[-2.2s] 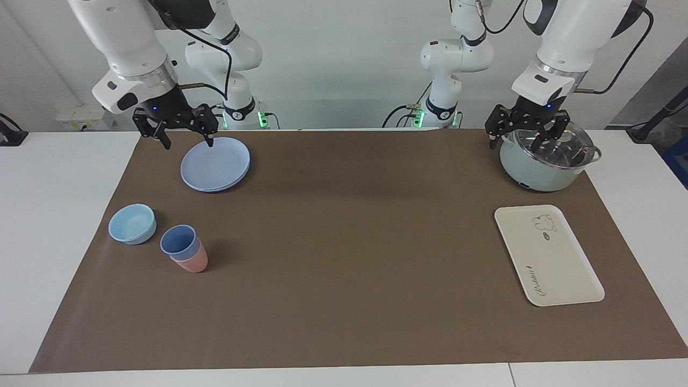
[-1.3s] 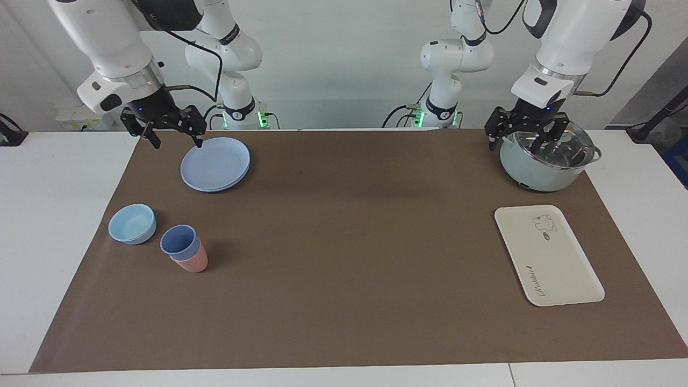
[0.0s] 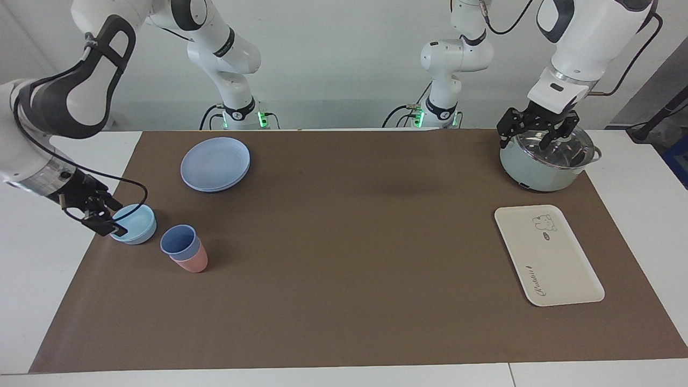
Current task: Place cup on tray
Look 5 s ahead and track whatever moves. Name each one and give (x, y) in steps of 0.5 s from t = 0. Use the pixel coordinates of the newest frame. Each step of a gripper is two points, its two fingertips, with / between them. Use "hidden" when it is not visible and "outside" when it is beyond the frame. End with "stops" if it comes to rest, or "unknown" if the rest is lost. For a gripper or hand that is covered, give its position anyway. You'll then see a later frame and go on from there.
blue cup: (183, 246) (183, 246) (183, 246) (183, 246) (183, 246) (183, 246) (186, 248) (192, 246) (209, 238) (279, 205) (342, 183)
pink cup: (188, 254) (188, 254) (188, 254) (188, 254) (188, 254) (188, 254) (191, 256) (196, 254) (213, 246) (279, 215) (339, 195)
robot's left gripper: (505, 145)/(542, 146) (519, 144)/(557, 146) (515, 146)/(553, 149) stops
robot's right gripper: (119, 209)/(123, 232) (135, 244)/(135, 269) (164, 255)/(161, 283) (172, 249)/(170, 277) (181, 245)/(178, 273) (184, 250)/(179, 277) (195, 250)/(189, 277) (202, 248)/(198, 271) (219, 240)/(216, 263) (280, 203)/(281, 227) (341, 188)/(343, 211)

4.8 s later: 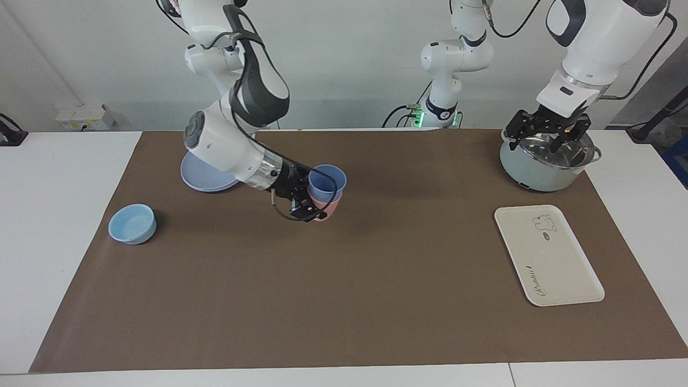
blue cup: (327, 188) (368, 173) (371, 170) (370, 170) (368, 171) (364, 172) (367, 163) (406, 148) (473, 158) (544, 171) (562, 214)
pink cup: (325, 200) (363, 186) (365, 184) (364, 184) (363, 185) (358, 188) (344, 194) (313, 206) (269, 223) (225, 238) (209, 247)
robot's left gripper: (514, 147)/(552, 149) (477, 167)/(510, 161) (399, 159)/(429, 155) (382, 159)/(409, 157) (384, 162)/(388, 162) (381, 163)/(382, 163) (382, 150)/(384, 150) (422, 133)/(423, 133) (493, 142)/(494, 142) (565, 155)/(566, 155) (583, 207)/(584, 207)
robot's right gripper: (322, 193)/(324, 216) (359, 178)/(363, 200) (361, 177)/(365, 198) (361, 177)/(365, 198) (359, 178)/(363, 199) (355, 180)/(359, 202) (342, 186)/(343, 208) (316, 200)/(313, 224) (271, 214)/(265, 239) (232, 232)/(223, 256) (218, 241)/(207, 264)

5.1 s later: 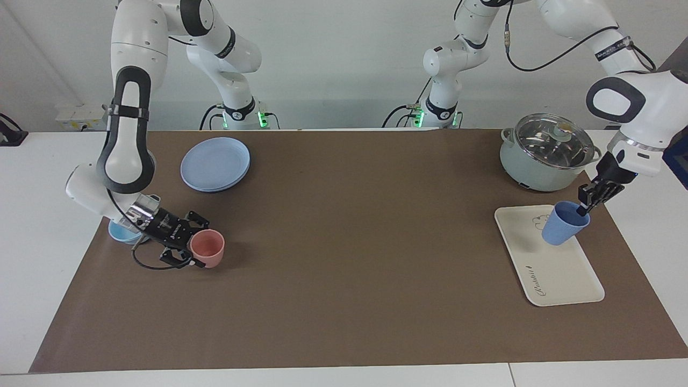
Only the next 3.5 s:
blue cup: (564, 223) (556, 236) (553, 242) stops
pink cup: (206, 248) (197, 257) (188, 262) stops
robot's left gripper: (583, 214)/(584, 213) (574, 228)/(575, 227) (566, 232)/(577, 230) (565, 216)/(592, 215) (536, 176)/(570, 179) (504, 150)/(540, 154) (506, 145)/(542, 148) (505, 145)/(542, 148)
robot's right gripper: (218, 243)/(206, 266) (210, 250)/(194, 274) (195, 255)/(176, 279) (170, 256)/(164, 276) (146, 235)/(167, 247) (153, 205)/(185, 208) (171, 180)/(207, 179) (154, 155)/(194, 155)

